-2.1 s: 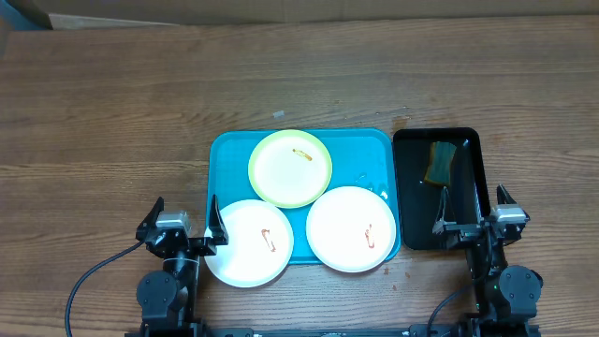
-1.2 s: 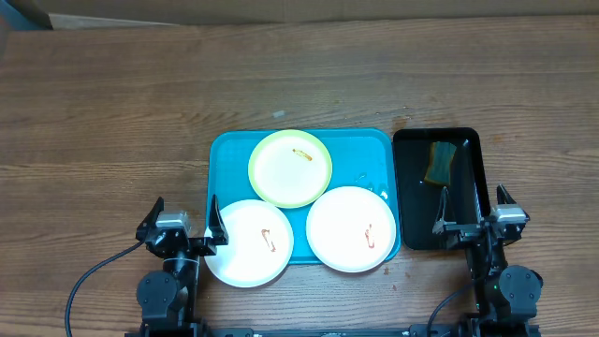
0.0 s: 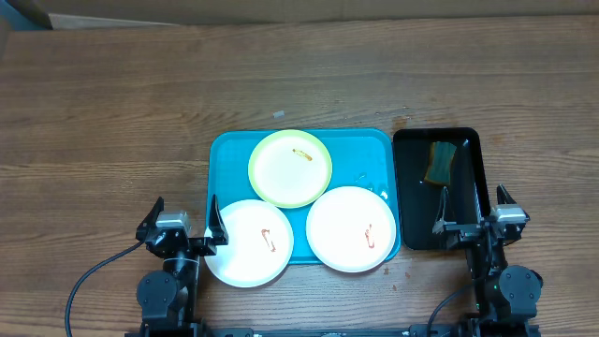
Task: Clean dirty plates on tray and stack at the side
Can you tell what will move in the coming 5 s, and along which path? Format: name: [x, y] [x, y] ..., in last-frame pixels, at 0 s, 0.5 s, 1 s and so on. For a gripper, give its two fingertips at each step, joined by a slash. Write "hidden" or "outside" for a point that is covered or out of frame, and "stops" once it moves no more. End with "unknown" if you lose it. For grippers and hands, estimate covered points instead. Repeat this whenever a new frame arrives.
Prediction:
yellow-green plate: [290, 168] [290, 168] [290, 168] [290, 168] [290, 168] [290, 168] [290, 168] [294, 144] [299, 143] [300, 146] [301, 166]
robot's left gripper: [163, 199]/[212, 196] [163, 199]/[212, 196] [166, 198]/[215, 196] [163, 195]/[216, 197] [220, 170]/[242, 164] [241, 184]/[256, 179] [246, 183]/[253, 181] [253, 150]/[253, 150] [252, 153]/[270, 152] [258, 161]/[266, 160] [262, 163]/[263, 163]

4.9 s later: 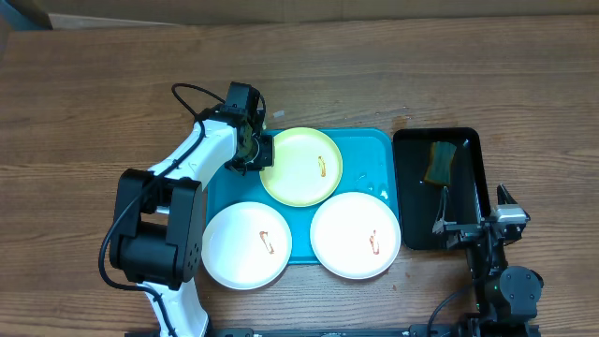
robot's right gripper: [444, 190]/[496, 187] [451, 173]/[503, 174] [436, 151]/[468, 158] [418, 178]/[452, 185] [420, 180]/[450, 186] [433, 170]/[445, 173] [424, 152]/[451, 157] [425, 163]/[451, 167] [428, 163]/[450, 166] [430, 157]/[453, 160] [433, 162]/[451, 164]

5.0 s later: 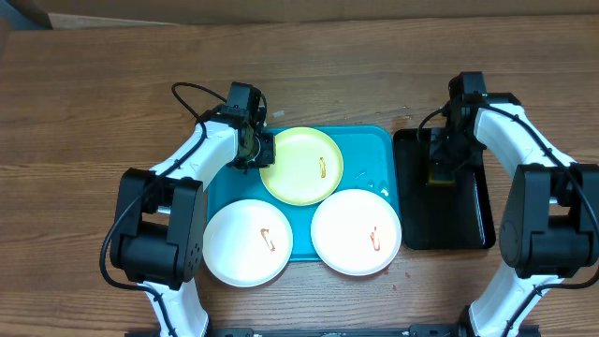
green and yellow sponge: [442, 167] [441, 176] [443, 182] [443, 182] [444, 183] [443, 185] [443, 188] [426, 157] [358, 128] hidden [320, 171]
robot's right gripper: [433, 162]/[451, 164] [442, 172]/[442, 172] [444, 173]/[444, 174] [449, 177]/[449, 177] [445, 173]/[445, 173] [443, 179]/[443, 179] [446, 179]/[446, 179] [434, 153]/[434, 153] [343, 139]/[343, 139] [332, 149]/[332, 149] [334, 162]/[334, 162]

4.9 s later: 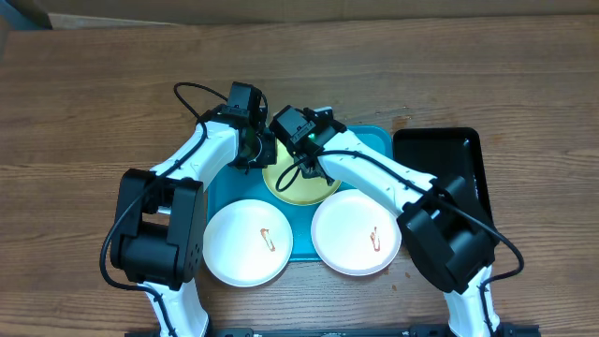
yellow-green plate: [303, 166] [303, 166] [303, 166] [303, 166] [303, 166] [303, 166] [302, 166] [302, 166] [299, 122] [369, 111] [431, 142]
green and yellow sponge: [318, 170] [324, 172] [324, 170] [320, 157] [404, 150] [433, 163] [443, 182] stops
robot's left gripper: [265, 159]/[266, 159] [265, 159]/[266, 159] [265, 159]/[266, 159] [265, 159]/[266, 159] [265, 159]/[266, 159] [265, 159]/[266, 159] [260, 159]/[267, 158] [263, 161]/[263, 161] [254, 121]/[255, 121] [319, 99]/[319, 99] [389, 123]/[389, 123]
robot's right gripper: [334, 160]/[334, 160] [333, 166]/[333, 166] [327, 165]/[327, 165] [306, 160]/[306, 160] [410, 137]/[411, 137] [443, 178]/[443, 178] [435, 164]/[458, 171] [495, 118]/[535, 144] [504, 119]/[544, 147] stops

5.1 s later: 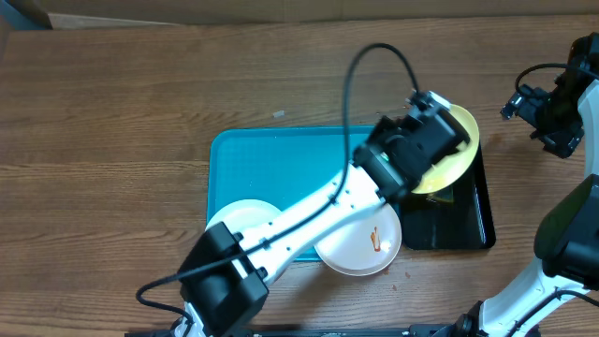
yellow-green plate: [442, 150] [445, 149] [434, 150] [403, 145] [265, 104] [152, 124] [136, 136] [139, 140] stops
robot's left gripper: [395, 126]/[395, 126] [414, 140]/[414, 140] [421, 140]/[421, 140] [373, 131]/[373, 132] [222, 107]/[222, 107] [106, 153]/[106, 153] [102, 162]/[104, 159] [123, 171]/[136, 147] [233, 176]/[246, 171] [303, 197]/[319, 199] [312, 216]/[317, 216]

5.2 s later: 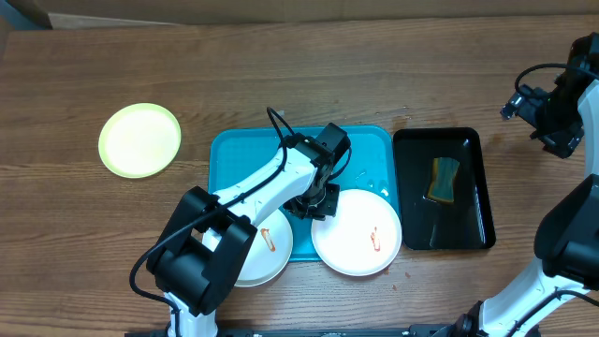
pinkish-white plate: [356, 232] [348, 208] [327, 182] stops
robot's left gripper: [314, 216]/[319, 217] [314, 202]/[314, 202] [285, 177]/[285, 177] [282, 174]/[284, 174] [284, 176]/[288, 176] [284, 176]/[288, 176] [284, 176]/[288, 176] [284, 174]/[288, 175] [284, 174]/[288, 175] [285, 175]/[288, 175] [281, 174]/[294, 175]
robot's right gripper: [504, 120]/[544, 147] [504, 120]/[544, 147] [504, 120]/[544, 147] [504, 120]/[544, 147] [504, 120]/[544, 147] [502, 121]/[541, 149] [493, 128]/[529, 156] [499, 160]/[506, 165] [498, 190]/[499, 191] [495, 203]/[495, 204] [499, 185]/[504, 190]

